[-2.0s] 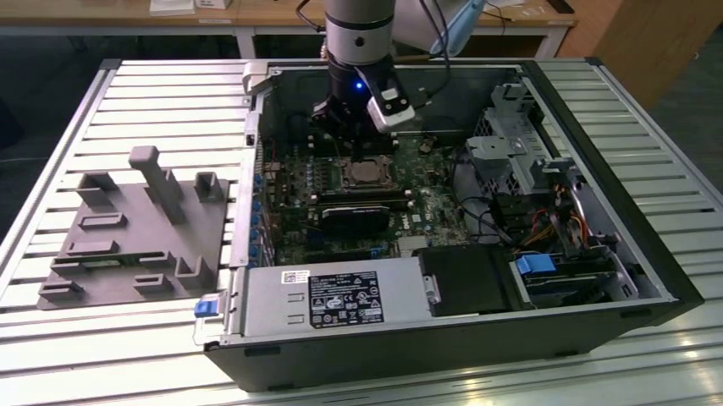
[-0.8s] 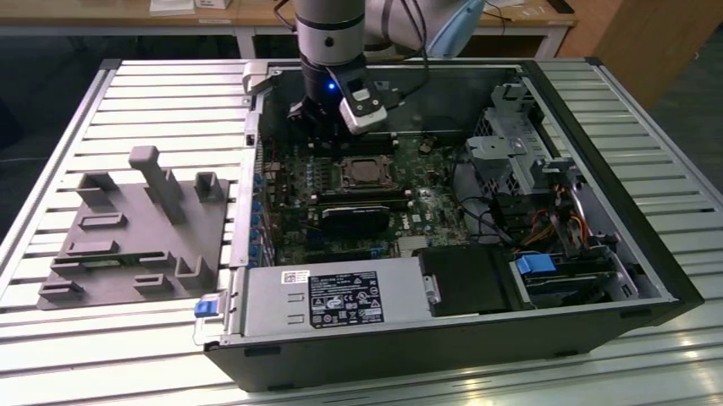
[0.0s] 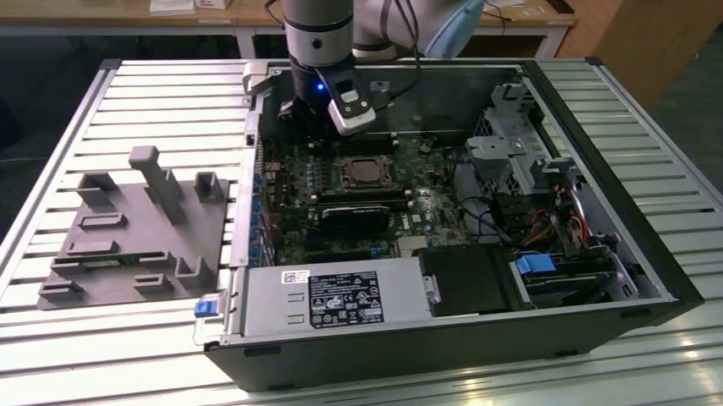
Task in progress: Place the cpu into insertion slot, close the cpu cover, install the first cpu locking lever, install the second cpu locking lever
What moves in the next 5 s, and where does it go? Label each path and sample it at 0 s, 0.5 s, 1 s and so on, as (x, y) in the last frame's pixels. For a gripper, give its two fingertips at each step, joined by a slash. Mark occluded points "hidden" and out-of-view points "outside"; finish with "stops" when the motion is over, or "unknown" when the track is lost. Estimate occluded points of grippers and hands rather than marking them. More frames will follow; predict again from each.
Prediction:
gripper: (331, 160)/(331, 160) (330, 160)/(330, 160) (330, 158)/(330, 158) (330, 156)/(330, 156) (328, 150)/(328, 150) (326, 147)/(326, 147) (324, 141)/(324, 141) (324, 138)/(324, 138) (327, 138)/(327, 138) (333, 138)/(333, 138) (341, 137)/(341, 137)

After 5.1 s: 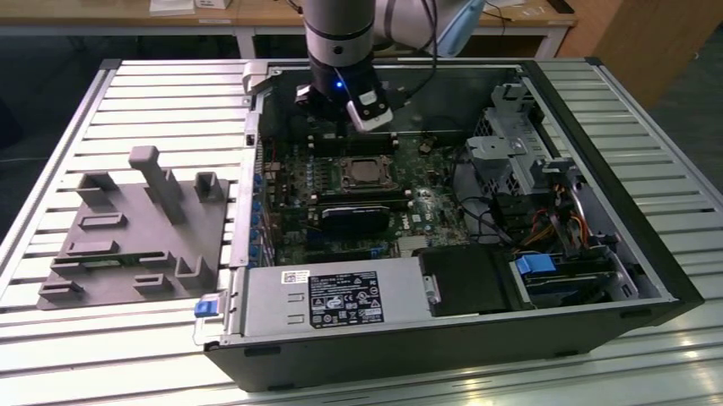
gripper: (342, 137)/(342, 137) (346, 137)/(346, 137) (346, 137)/(346, 137) (350, 137)/(350, 137) (356, 136)/(356, 136) (360, 137)/(360, 137) (360, 140)/(360, 140) (363, 142)/(362, 142) stops

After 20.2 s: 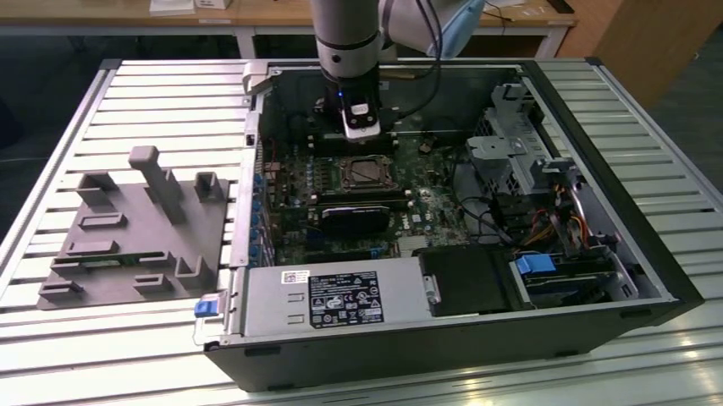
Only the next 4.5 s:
gripper: (357, 154)/(357, 153) (359, 154)/(359, 154) (361, 156)/(361, 156) (363, 159)/(363, 159) (363, 162)/(363, 162) (364, 166)/(364, 166) stops

